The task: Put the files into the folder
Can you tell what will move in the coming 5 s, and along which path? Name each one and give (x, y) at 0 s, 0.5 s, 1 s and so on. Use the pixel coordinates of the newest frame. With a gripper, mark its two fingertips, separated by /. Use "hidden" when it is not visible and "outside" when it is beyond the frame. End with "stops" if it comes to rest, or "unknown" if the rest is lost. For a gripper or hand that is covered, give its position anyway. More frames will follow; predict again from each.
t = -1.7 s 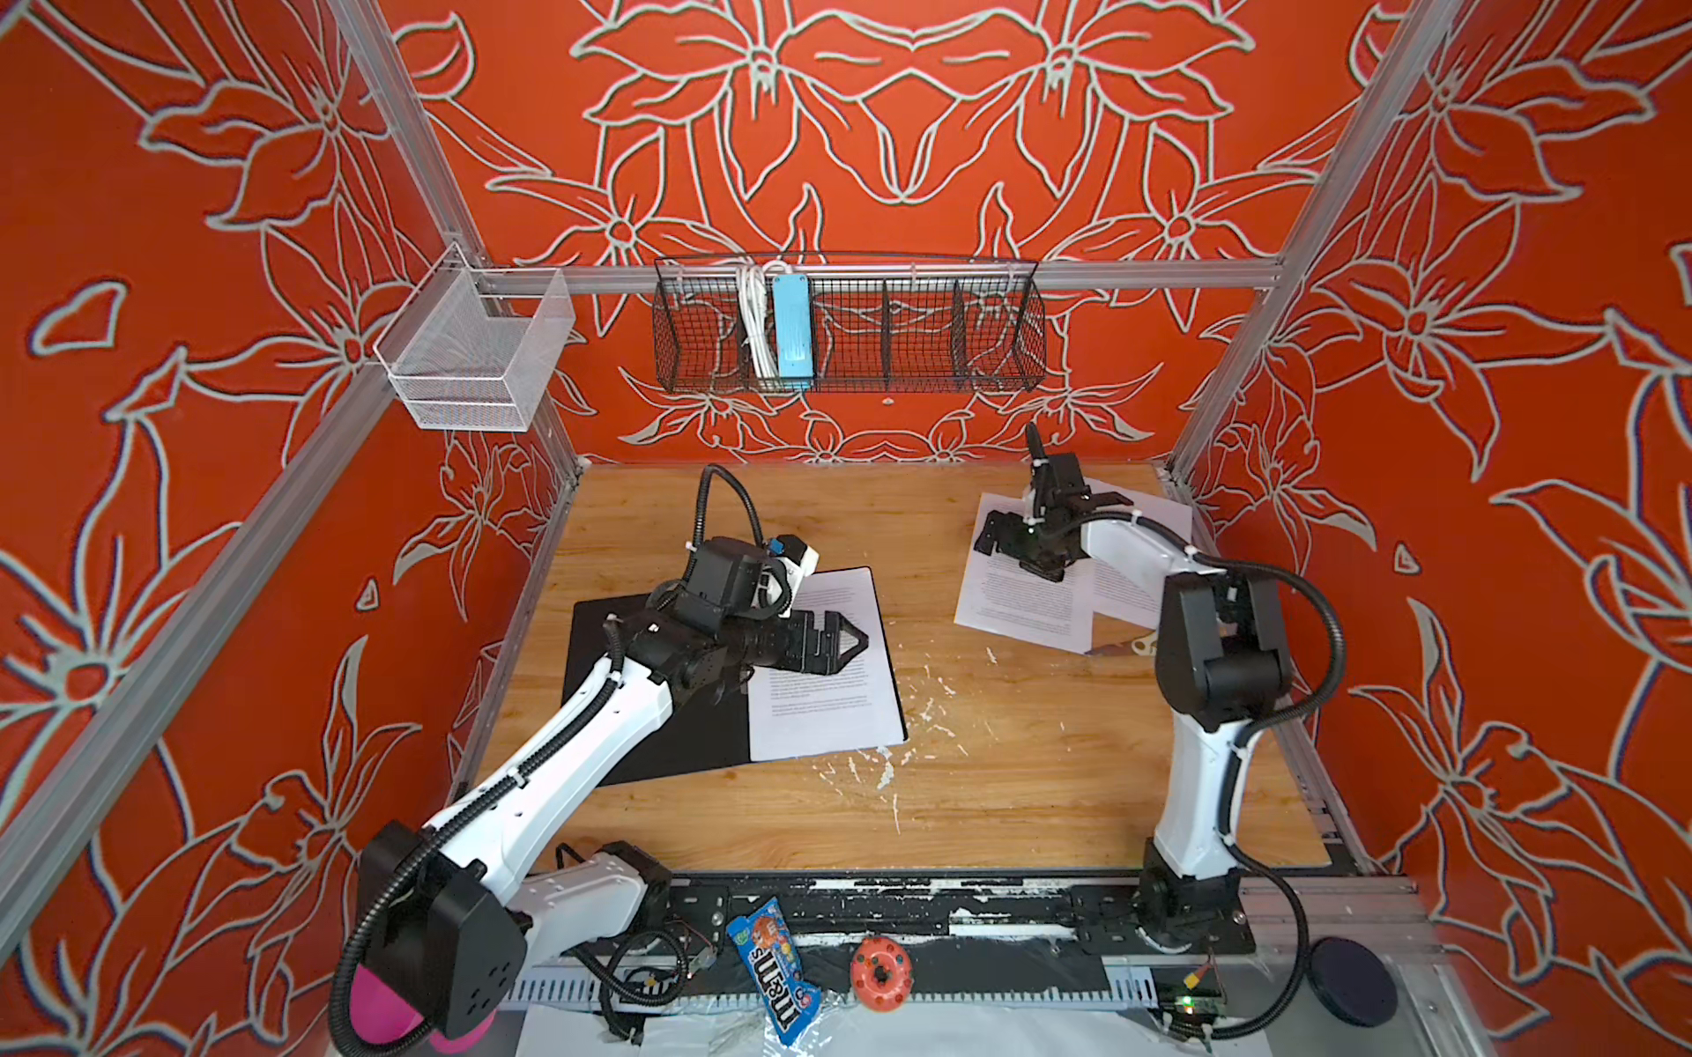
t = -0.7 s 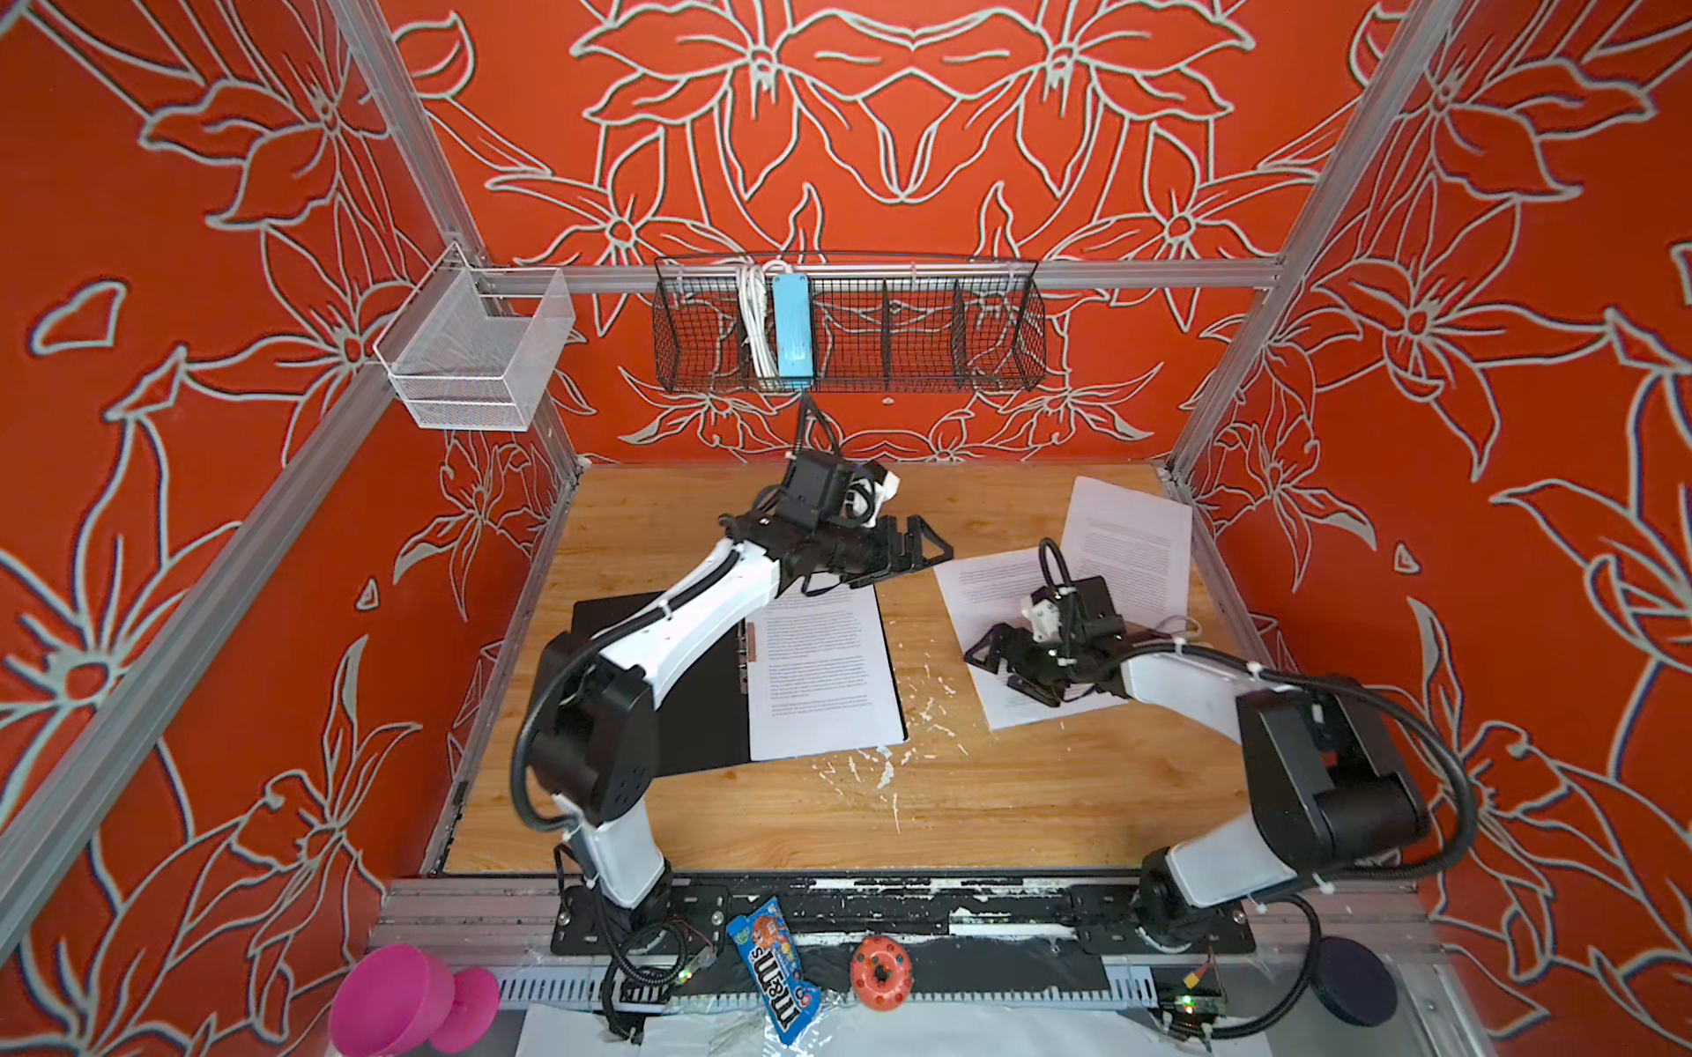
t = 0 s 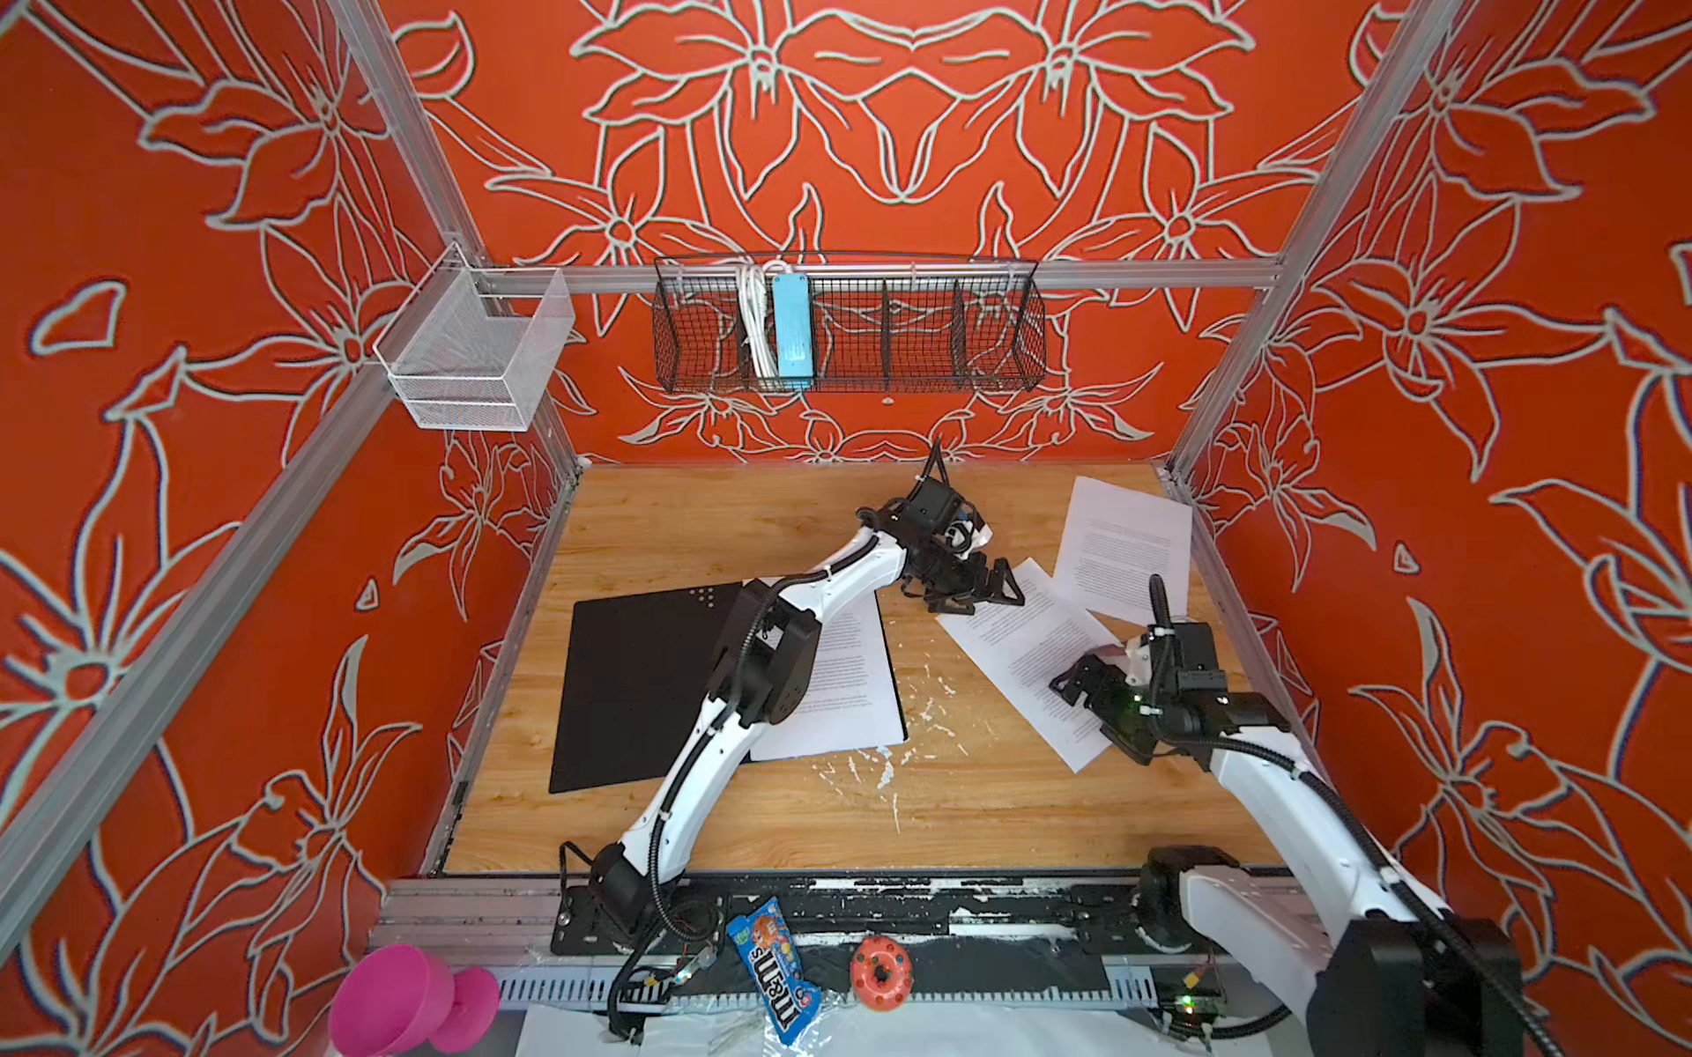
white printed paper sheet: (1042, 658) (1020, 643) (999, 627) (984, 615) (988, 613) (992, 611) (989, 607) (980, 601) (989, 618) stops
robot's left gripper: (978, 610)/(1025, 601) (973, 627)/(1019, 620) (939, 642)/(986, 633) (931, 647)/(980, 631) (932, 647)/(980, 628) (932, 648)/(980, 628) (943, 647)/(992, 631) (948, 648)/(996, 631) (964, 670)/(1015, 660) (940, 623)/(992, 612) (913, 619)/(964, 608)
robot's right gripper: (1055, 684)/(1102, 727) (1060, 701)/(1110, 745) (1040, 656)/(1086, 697) (1025, 575)/(1072, 610) (1035, 653)/(1085, 691) (1043, 639)/(1091, 678) (1013, 604)/(1054, 641) (995, 591)/(1026, 633) (1022, 592)/(1065, 631) (1048, 606)/(1097, 643) (1059, 615)/(1108, 652)

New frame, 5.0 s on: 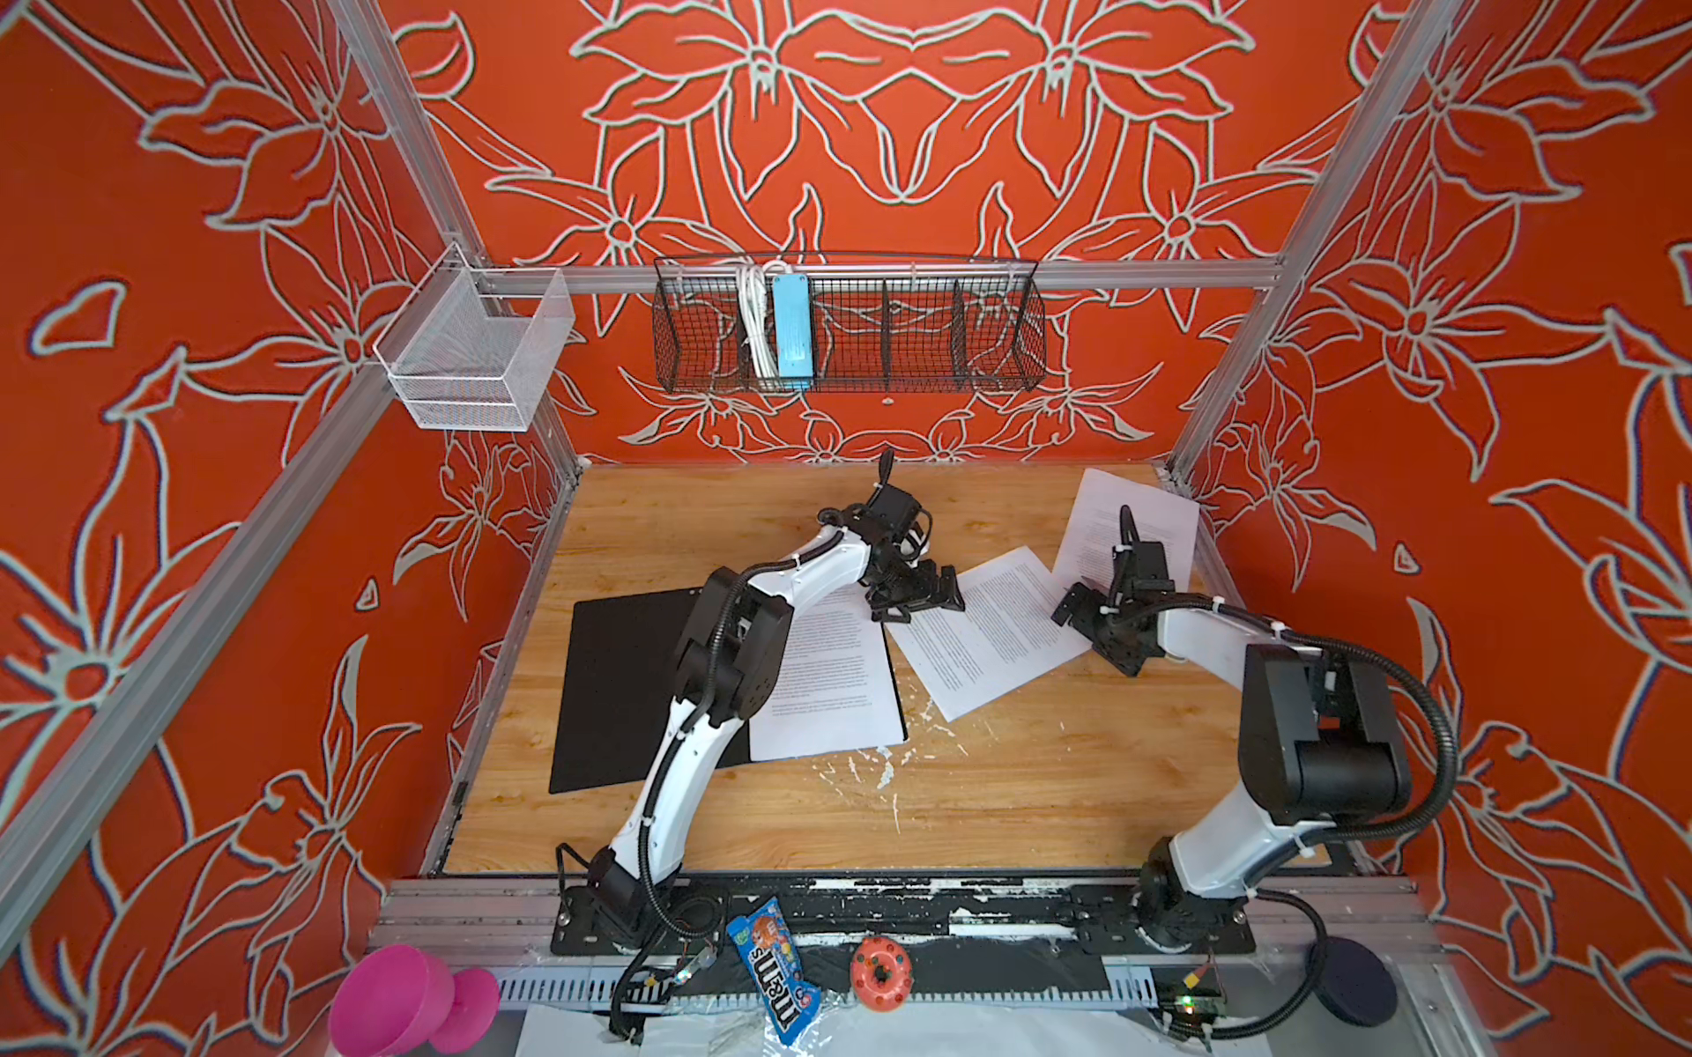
white printed paper sheet: (989, 632) (986, 627) (984, 622) (985, 622) (984, 618) (991, 629) (991, 624) (1008, 605) (939, 562) (871, 580) (845, 635)
robot's left gripper: (913, 619)/(964, 608) (914, 619)/(966, 612) (918, 622)/(970, 614) (920, 622)/(972, 613) (923, 621)/(974, 613) (922, 622)/(973, 613) (923, 622)/(973, 612) (938, 587)/(987, 569) (806, 595)/(869, 599) (708, 611)/(782, 617) (722, 625)/(794, 636)
robot's right gripper: (1059, 615)/(1108, 652) (1033, 592)/(1074, 629) (991, 596)/(1023, 637) (1001, 577)/(1021, 621) (999, 584)/(1021, 627) (1014, 630)/(1026, 658) (1026, 643)/(1028, 650) (1036, 627)/(1036, 628) (956, 522)/(957, 522) (904, 557)/(905, 558) (887, 641)/(887, 641)

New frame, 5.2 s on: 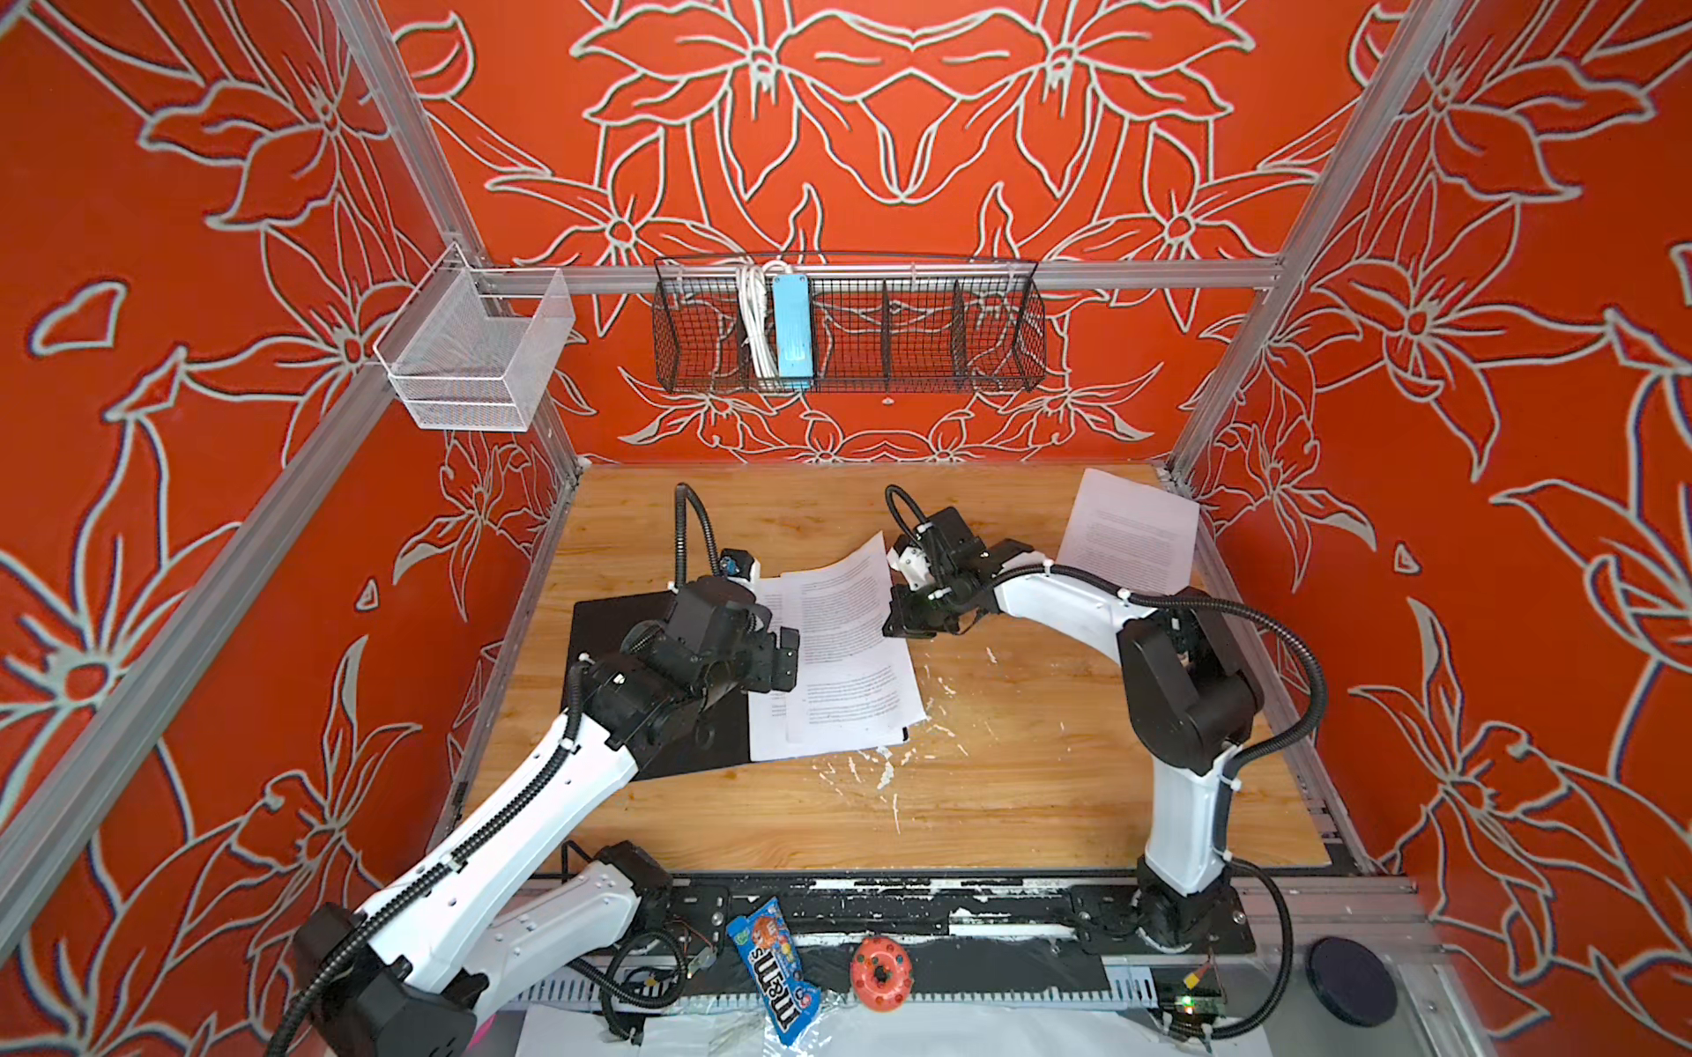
white printed paper sheet: (1126, 542) (1126, 542) (1126, 542) (1126, 542) (1126, 542) (1126, 542) (1126, 542) (1126, 542) (1116, 536) (1007, 534) (999, 628)
scissors with pale handles: hidden (1145, 621) (1145, 621) (1145, 621) (1145, 621) (1145, 621) (1143, 619) (1137, 610) (1131, 608) (1103, 595) (1103, 595)
robot's left gripper: (725, 629)/(796, 639) (733, 641)/(801, 649) (736, 644)/(803, 651) (737, 645)/(804, 652) (739, 645)/(805, 651) (741, 646)/(807, 652) (742, 646)/(808, 653) (745, 648)/(810, 654) (746, 648)/(811, 654) (744, 647)/(810, 654) (774, 651)/(836, 654)
robot's right gripper: (883, 632)/(884, 632) (857, 631)/(858, 631) (846, 635)/(847, 635) (845, 636)/(846, 636) (844, 638)/(847, 638) (859, 631)/(890, 626) (990, 559)/(1049, 571) (1048, 536)/(1100, 561) (1039, 534)/(1082, 566) (966, 545)/(1006, 574) (1036, 605)/(1072, 645)

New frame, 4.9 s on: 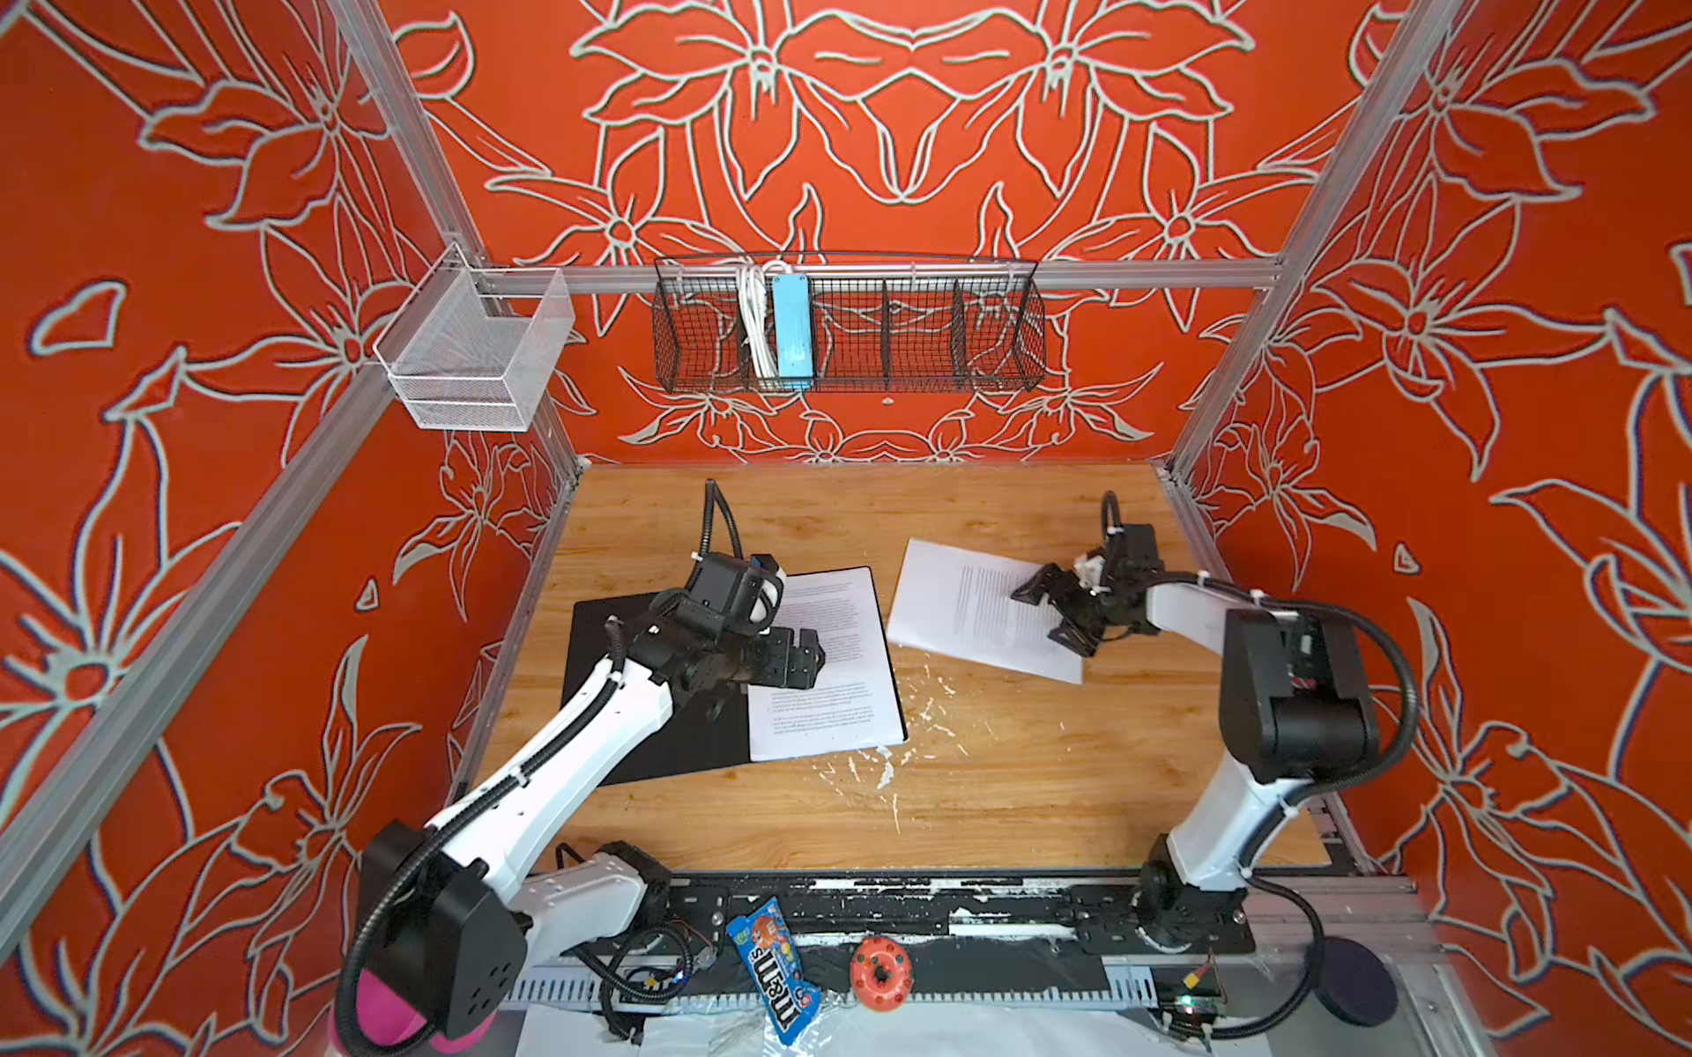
white printed paper sheet: (989, 610) (1039, 698) (1036, 698) (1028, 695) (1020, 690) (1012, 684) (1010, 678) (1017, 677) stops
robot's left gripper: (759, 653)/(823, 658) (895, 640)/(954, 647) (1002, 689)/(1059, 702) (983, 687)/(1038, 691) (974, 684)/(1028, 686) (977, 682)/(1032, 683) (979, 682)/(1034, 683) (979, 682)/(1034, 682) (980, 681)/(1035, 681) (980, 681)/(1034, 679) (980, 649)/(1031, 637)
robot's right gripper: (1013, 596)/(1048, 634) (1055, 607)/(1098, 647) (1093, 652)/(1134, 701) (1097, 649)/(1138, 697) (1092, 624)/(1135, 667) (1059, 609)/(1093, 650) (1038, 607)/(1065, 650) (1044, 646)/(1066, 687) (1055, 662)/(1067, 683) (1056, 680)/(1060, 687) (1060, 675)/(1061, 676)

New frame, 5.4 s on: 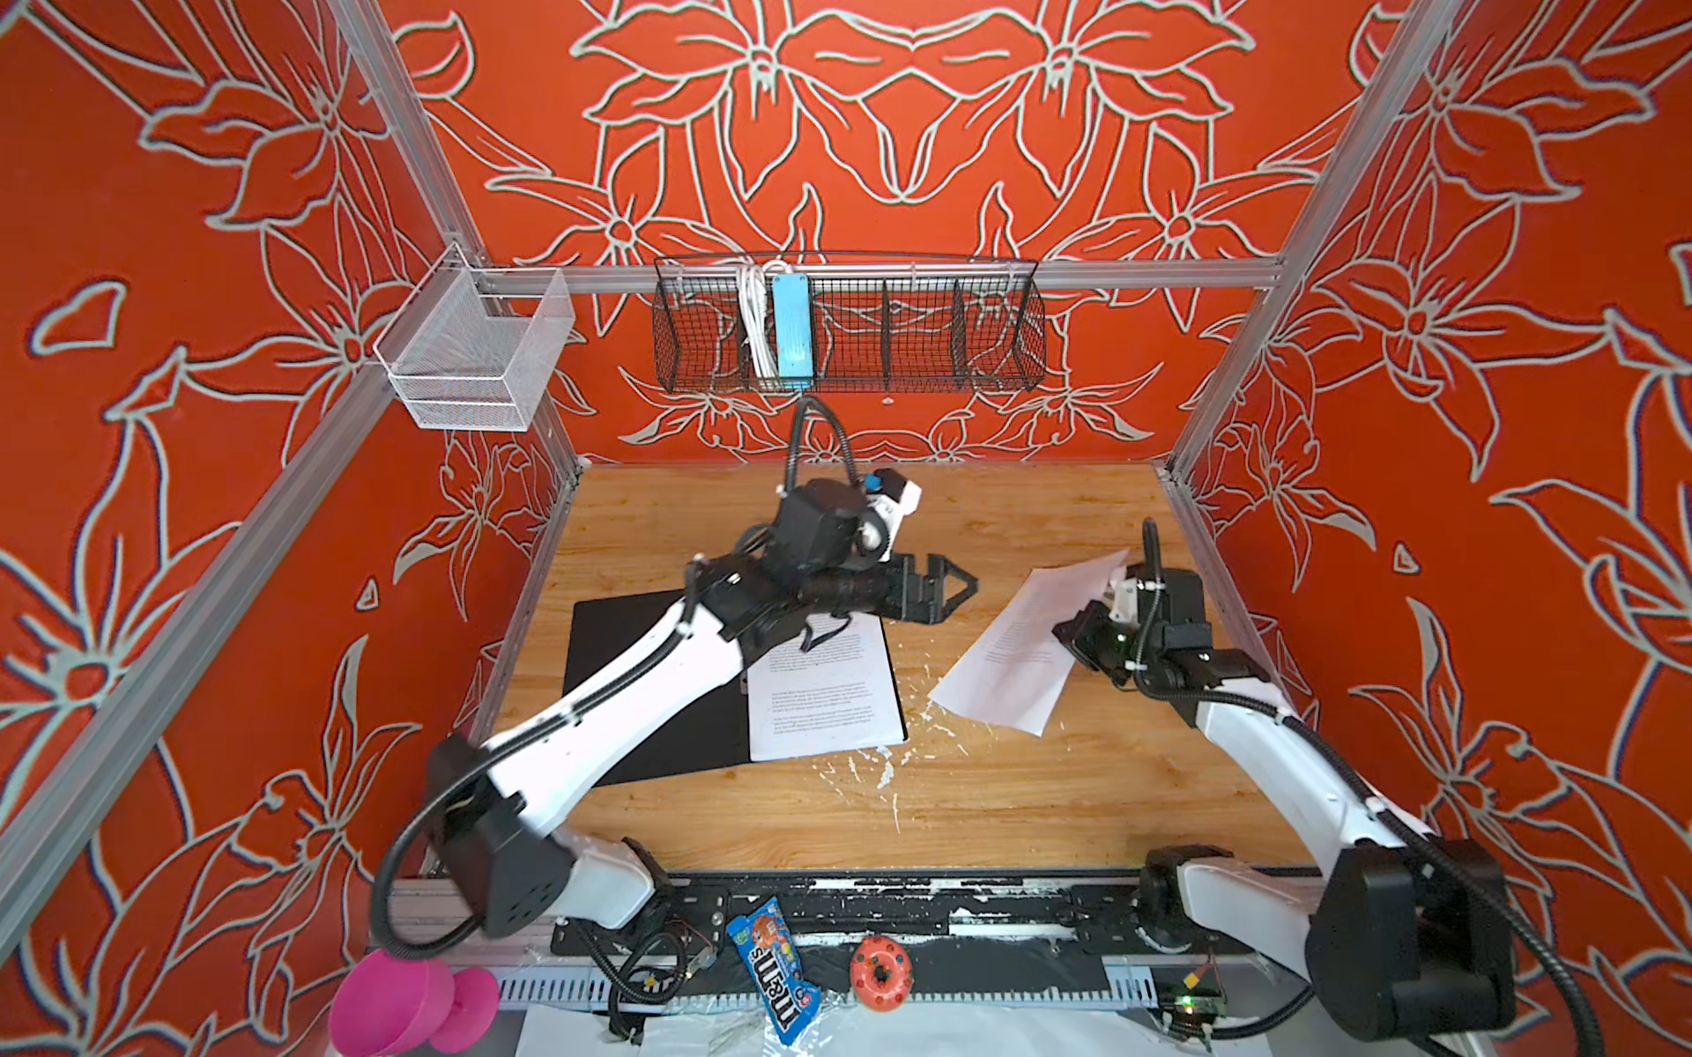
white printed paper sheet: (1031, 645) (920, 560) (846, 584) (836, 627) (826, 653) stops
robot's left gripper: (917, 577)/(975, 585) (759, 634)/(829, 650) (723, 643)/(795, 656) (732, 647)/(803, 660) (743, 652)/(812, 666) (748, 655)/(816, 669) (750, 657)/(818, 671) (753, 660)/(820, 674) (755, 661)/(822, 675) (750, 658)/(816, 657) (716, 668)/(766, 633)
robot's right gripper: (1055, 629)/(1056, 630) (907, 547)/(907, 548) (877, 575)/(878, 575) (868, 639)/(869, 639) (853, 634)/(854, 634) (845, 636)/(845, 636) (843, 637)/(844, 637) (839, 638)/(840, 638) (836, 637)/(846, 638) (850, 627)/(905, 625) (864, 638)/(916, 640)

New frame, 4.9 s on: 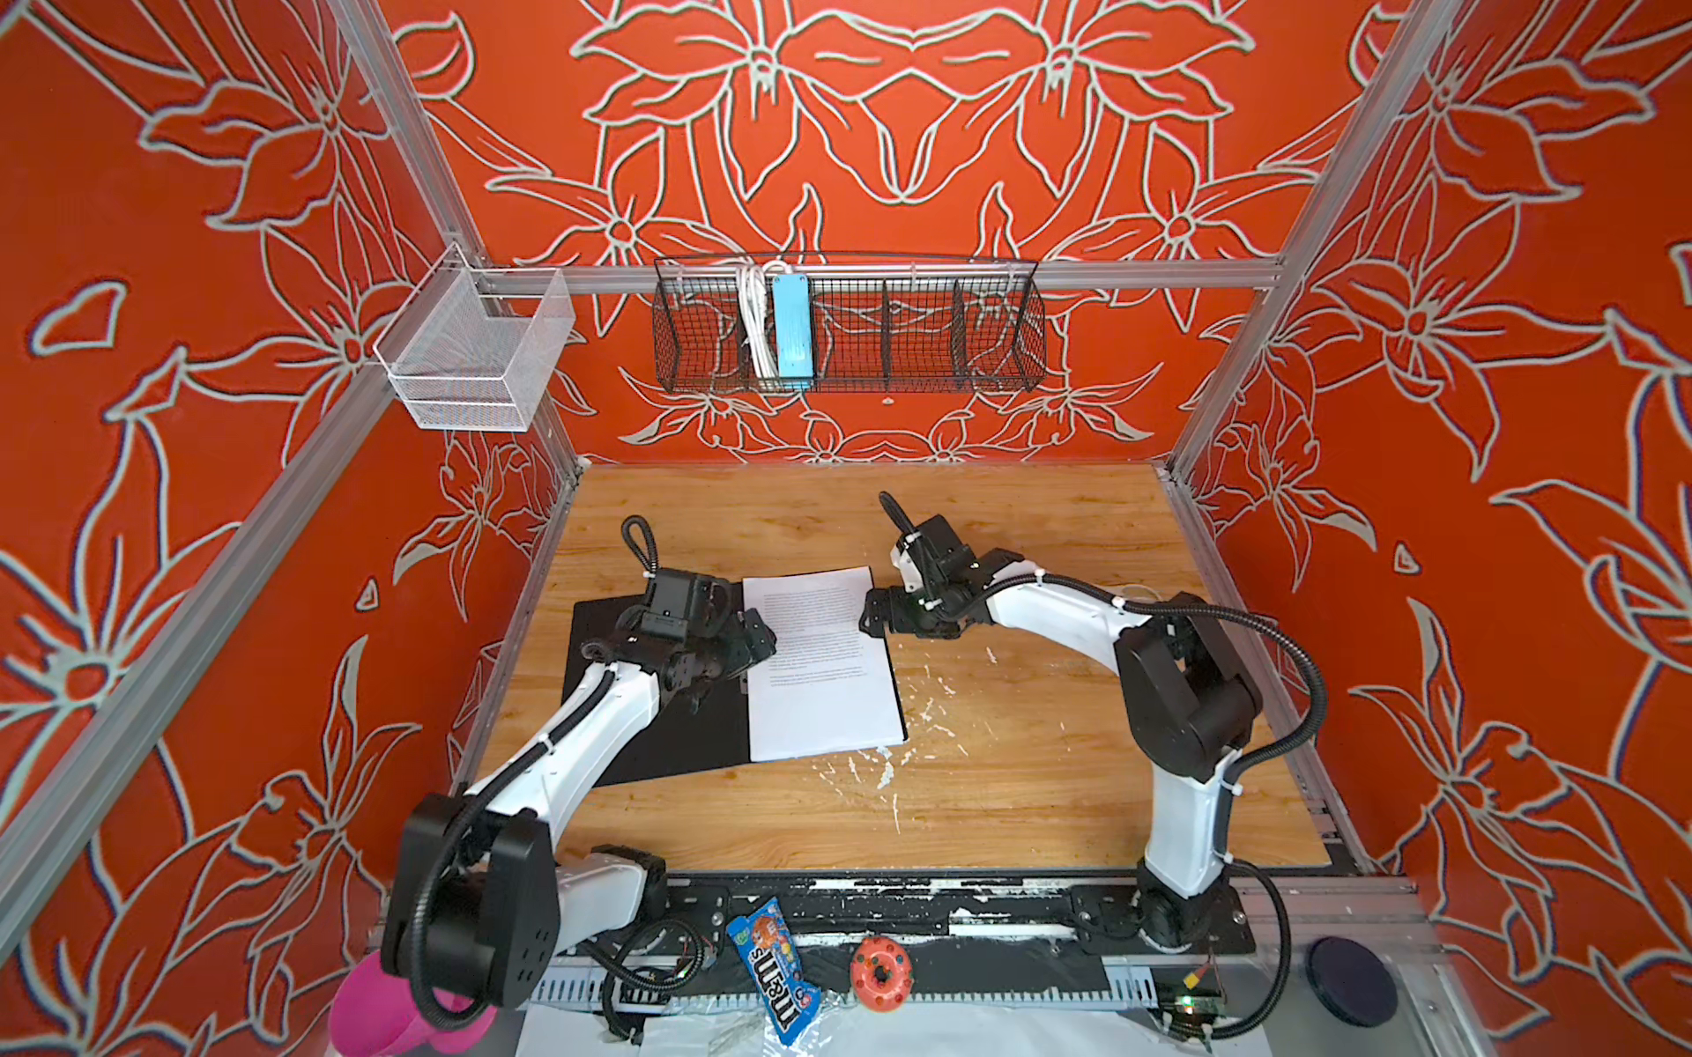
white printed paper sheet: (822, 663) (822, 663) (862, 661) (949, 674) (956, 678) stops
black folder: (727, 674) (727, 674) (772, 669) (859, 674) stops
robot's left gripper: (721, 667)/(775, 637) (730, 663)/(775, 628) (780, 650)/(825, 622) (863, 657)/(908, 629) (855, 635)/(901, 608) (866, 607)/(904, 583) (874, 612)/(909, 586) (881, 615)/(915, 588) stops
robot's right gripper: (860, 626)/(913, 628) (874, 643)/(923, 649) (909, 638)/(954, 652) (976, 624)/(1023, 648) (994, 619)/(1040, 642) (987, 628)/(1014, 640) (952, 629)/(973, 642) (939, 632)/(968, 649) stops

